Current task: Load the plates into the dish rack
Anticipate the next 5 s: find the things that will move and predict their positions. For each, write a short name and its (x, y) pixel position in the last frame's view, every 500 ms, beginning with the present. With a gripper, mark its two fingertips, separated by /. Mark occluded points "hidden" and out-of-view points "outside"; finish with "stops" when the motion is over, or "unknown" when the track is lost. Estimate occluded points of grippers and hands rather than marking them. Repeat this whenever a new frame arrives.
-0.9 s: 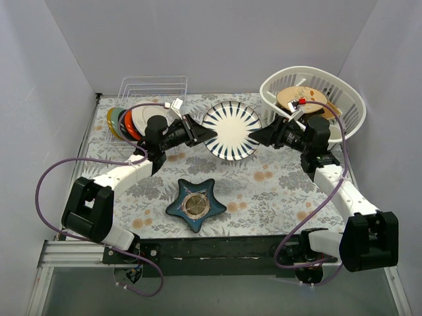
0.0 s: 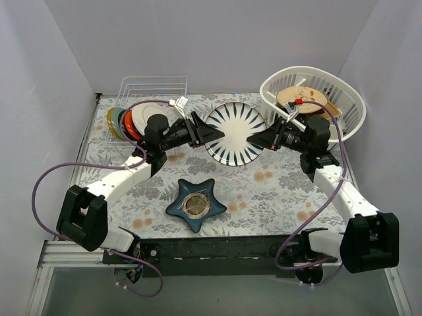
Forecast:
white plate with blue stripes: (235, 134) (243, 128) (244, 119) (231, 114) (225, 118) (224, 117) (226, 120) (225, 109) (198, 108) (170, 108) (152, 111)
robot's left gripper: (218, 136)/(224, 133) (189, 105)/(201, 100) (192, 95)/(206, 86) (196, 96)/(209, 85) (201, 108)/(212, 96) (215, 111)/(217, 108) (217, 114)/(219, 111) (218, 103)/(219, 101) (180, 95)/(182, 93) (144, 98)/(146, 96) (148, 105)/(150, 103)
robot's right gripper: (249, 137)/(249, 137) (262, 122)/(264, 122) (253, 123)/(256, 122) (241, 121)/(243, 120) (231, 125)/(232, 124) (229, 125)/(230, 124) (225, 132)/(238, 123) (200, 150)/(225, 137) (218, 152)/(245, 141) (232, 146)/(259, 138) (237, 149)/(262, 142)

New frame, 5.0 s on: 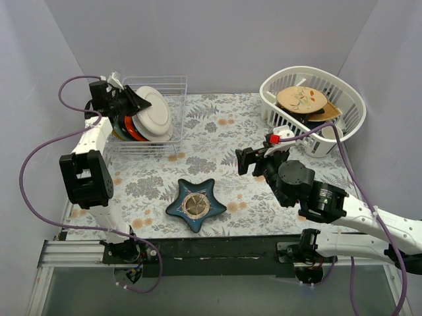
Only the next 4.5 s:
white plate with blue stripes: (152, 111) (156, 113) (163, 118) stops
robot's left gripper: (148, 105)/(150, 103) (152, 108)/(154, 107) (161, 114)/(163, 113) (158, 117)/(165, 114) (153, 119)/(164, 115) (145, 119)/(158, 114) (135, 117)/(148, 111) (125, 116)/(145, 108) (123, 124)/(145, 117) (124, 145)/(145, 137)
robot's right gripper: (237, 149)/(262, 142) (242, 149)/(267, 143) (242, 151)/(267, 144) (242, 151)/(267, 145) (243, 152)/(268, 145) (242, 152)/(267, 146) (242, 153)/(267, 146) (238, 155)/(263, 147) (243, 153)/(269, 144) (259, 159)/(285, 152)

